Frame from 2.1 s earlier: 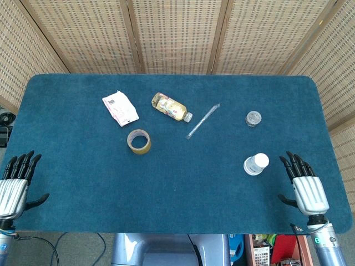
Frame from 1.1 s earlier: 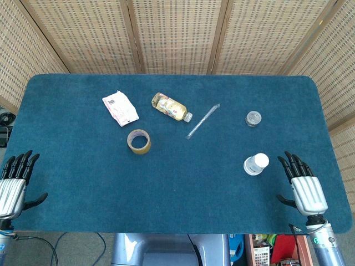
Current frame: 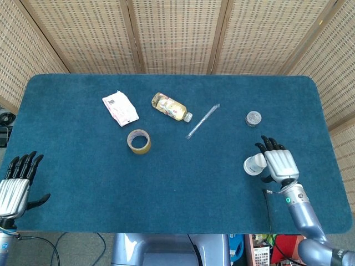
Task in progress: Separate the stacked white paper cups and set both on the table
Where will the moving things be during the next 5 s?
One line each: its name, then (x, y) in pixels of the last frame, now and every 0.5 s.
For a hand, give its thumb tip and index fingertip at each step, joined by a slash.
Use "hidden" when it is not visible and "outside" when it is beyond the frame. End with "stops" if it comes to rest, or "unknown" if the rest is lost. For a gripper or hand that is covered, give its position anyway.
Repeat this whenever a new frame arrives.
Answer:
white paper cup: (256, 164) (256, 164) (256, 166) (254, 163) (244, 154) (213, 151) (196, 146) (190, 138) (188, 133) stops
white paper cup: (255, 165) (255, 165) (255, 166) (252, 163) (242, 153) (211, 150) (193, 145) (187, 138) (185, 133) stops
left robot hand: (50, 194)/(43, 155) (50, 194)/(44, 155) (51, 194)/(44, 155) (51, 194)/(43, 155) (50, 193)/(43, 154) (50, 192)/(42, 153) (54, 189)/(47, 150) (72, 180)/(64, 142) (105, 166)/(95, 131) (134, 155)/(132, 131) (148, 156)/(149, 135)
right robot hand: (261, 179)/(255, 144) (261, 179)/(255, 148) (260, 177)/(255, 154) (256, 174)/(254, 154) (243, 164)/(245, 144) (213, 162)/(215, 140) (196, 157)/(199, 135) (190, 149)/(193, 127) (187, 144)/(190, 122) stops

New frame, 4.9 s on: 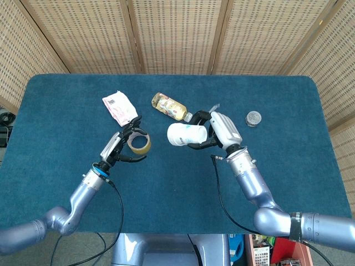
white paper cup: (188, 135) (189, 136) (190, 137) (190, 138) (190, 140) (189, 142) (189, 143) (190, 142) (194, 142) (203, 140) (222, 141)
white paper cup: (185, 135) (186, 136) (187, 137) (187, 138) (187, 140) (186, 142) (186, 143) (185, 142) (177, 141) (155, 140) (139, 140)
left robot hand: (146, 156)/(148, 134) (154, 156)/(155, 138) (161, 155)/(160, 140) (167, 153)/(166, 140) (174, 154)/(171, 137) (175, 152)/(171, 135) (175, 152)/(170, 136) (173, 150)/(168, 136) (169, 149)/(164, 138) (158, 148)/(153, 144) (145, 149)/(140, 146)
right robot hand: (187, 145)/(190, 124) (188, 146)/(191, 125) (189, 147)/(192, 126) (189, 148)/(192, 127) (190, 150)/(192, 129) (189, 152)/(191, 131) (189, 153)/(190, 132) (190, 152)/(192, 132) (194, 152)/(196, 131) (202, 150)/(205, 129) (221, 150)/(224, 130)

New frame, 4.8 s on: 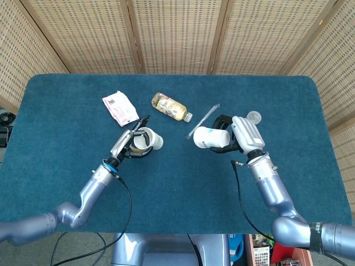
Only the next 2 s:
white paper cup: (211, 138) (239, 145) (256, 157) (261, 165) (237, 149)
white paper cup: (148, 139) (125, 142) (92, 159) (90, 165) (108, 151)
left robot hand: (153, 147)/(148, 144) (133, 152)/(128, 149) (99, 169)/(95, 167) (96, 175)/(93, 172) (90, 177)/(87, 137)
right robot hand: (210, 148)/(213, 127) (237, 154)/(240, 135) (254, 166)/(257, 147) (261, 176)/(261, 155) (261, 178)/(260, 145)

